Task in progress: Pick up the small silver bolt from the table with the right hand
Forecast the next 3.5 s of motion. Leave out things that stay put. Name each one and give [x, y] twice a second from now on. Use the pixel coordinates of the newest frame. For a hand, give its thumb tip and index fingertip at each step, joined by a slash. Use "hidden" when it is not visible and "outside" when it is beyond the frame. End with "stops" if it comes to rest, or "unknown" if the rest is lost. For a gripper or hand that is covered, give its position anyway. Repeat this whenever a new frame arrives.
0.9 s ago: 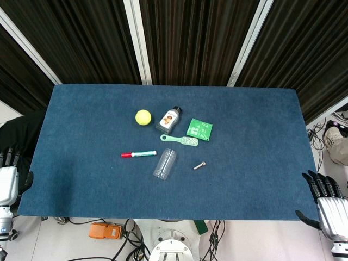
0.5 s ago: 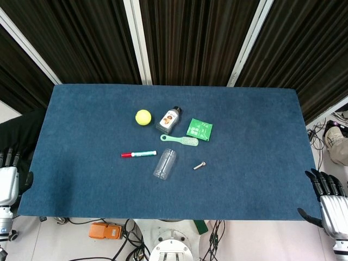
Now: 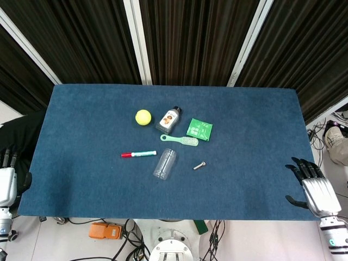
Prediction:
small silver bolt: [200, 166] [200, 166] [200, 166] [200, 166] [200, 166] [200, 165] [199, 162] [195, 154]
right robot hand: [287, 197]/[286, 166] [250, 171]/[248, 156] [226, 168]/[223, 158] [211, 168]/[207, 159] [206, 168]/[202, 161] [203, 167]/[201, 162] [202, 163]/[201, 159] [198, 156]/[198, 152]

